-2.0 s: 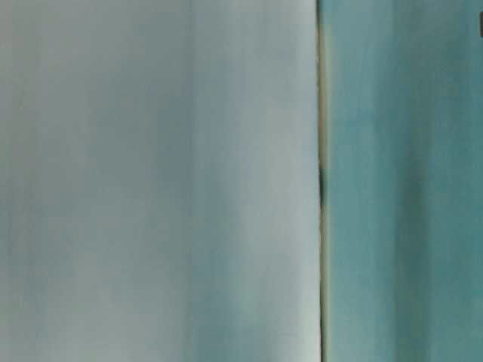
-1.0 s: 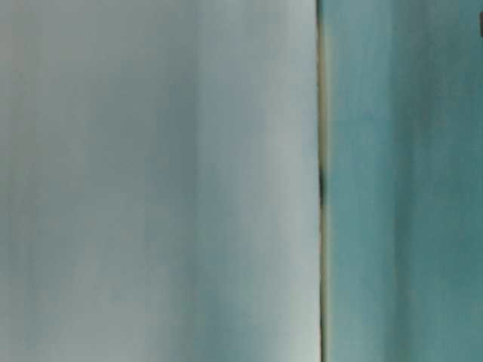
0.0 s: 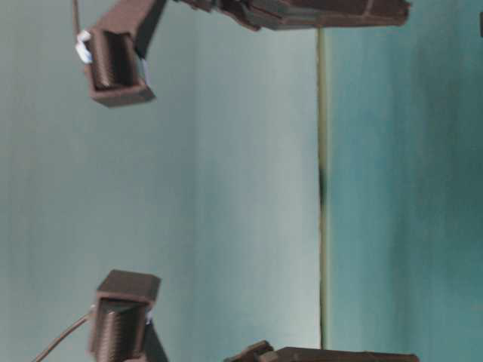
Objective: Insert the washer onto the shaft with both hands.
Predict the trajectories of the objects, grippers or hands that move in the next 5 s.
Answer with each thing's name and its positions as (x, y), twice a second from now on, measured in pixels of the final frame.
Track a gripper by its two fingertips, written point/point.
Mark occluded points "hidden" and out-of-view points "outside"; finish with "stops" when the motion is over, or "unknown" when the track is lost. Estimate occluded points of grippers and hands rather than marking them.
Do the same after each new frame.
left gripper: (417, 360)/(426, 360) (421, 356)/(451, 360) (428, 352)/(476, 360) (475, 349)/(481, 360) (481, 339)/(481, 360) (481, 335)/(481, 359) (481, 335)/(481, 359) (481, 335)/(481, 359) (481, 333)/(481, 351) (481, 331)/(481, 344) (481, 330)/(481, 341)
right gripper: (404, 17)/(410, 8) (419, 24)/(450, 4) (433, 30)/(481, 2) (446, 41)/(481, 14) (459, 46)/(481, 19) (468, 45)/(481, 16) (477, 36)/(481, 6) (477, 36)/(481, 6) (480, 36)/(481, 11) (481, 35)/(481, 17) (481, 34)/(481, 18)

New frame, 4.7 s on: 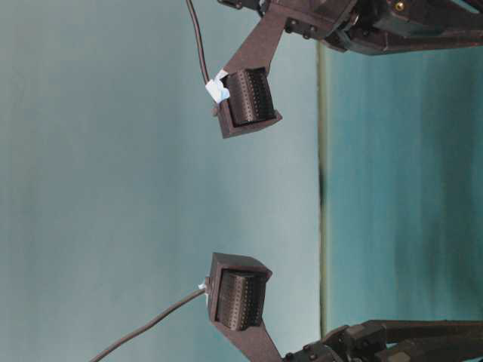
threaded metal shaft: hidden hidden hidden (454, 39) (422, 47) (394, 49) (386, 54) (380, 59) (421, 54) (423, 59) (413, 65)
silver ring washer: hidden hidden hidden (435, 288) (392, 257) (342, 216) (343, 160) (347, 139) (358, 139) (370, 139) (377, 135)
left gripper: (481, 330)/(481, 341) (481, 330)/(481, 341) (464, 310)/(474, 322) (423, 273)/(448, 287) (382, 242)/(404, 253) (335, 200)/(350, 206) (338, 144)/(347, 145) (342, 121)/(350, 122) (353, 121)/(363, 124) (364, 120)/(376, 123) (372, 117)/(383, 119)
right gripper: (481, 35)/(481, 19) (481, 34)/(481, 18) (480, 31)/(481, 18) (464, 32)/(474, 24) (435, 38)/(449, 34) (407, 40)/(419, 35) (400, 46)/(411, 41) (394, 51)/(405, 45) (435, 45)/(449, 40) (438, 50)/(452, 45) (427, 59)/(440, 53)

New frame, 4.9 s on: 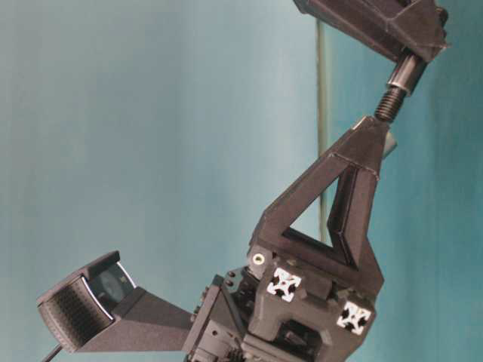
threaded metal shaft: (413, 65) (413, 67) (412, 68) (413, 70) (415, 70) (408, 74) (389, 83) (370, 92) (359, 97) stops
silver ring washer: (374, 138) (385, 126) (396, 113) (405, 100) (413, 86) (409, 81) (388, 91) (367, 100) (354, 106) stops
left gripper: (370, 119)/(381, 121) (381, 108)/(392, 109) (393, 98)/(403, 98) (402, 85)/(413, 84) (410, 69)/(420, 69) (398, 77)/(408, 77) (356, 121)/(365, 122) (313, 165)/(322, 166) (287, 192)/(296, 194) outside outside
right gripper: (428, 58)/(441, 53) (426, 61)/(439, 55) (424, 63)/(437, 57) (424, 65)/(437, 59) (427, 65)/(440, 60) (421, 69)/(434, 64) (401, 77)/(413, 72) (381, 85)/(392, 81) (369, 90)/(380, 86) stops

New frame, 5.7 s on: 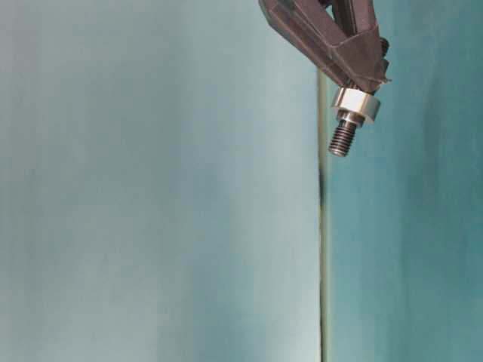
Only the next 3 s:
threaded metal shaft: (361, 97) (361, 97) (361, 97) (367, 95) (374, 90) stops
silver ring washer: (356, 106) (357, 105) (357, 105) (362, 103) (370, 97) stops
right gripper: (370, 90)/(381, 86) (371, 90)/(382, 86) (371, 90)/(383, 85) (376, 88)/(388, 84) (384, 83)/(396, 77) stops

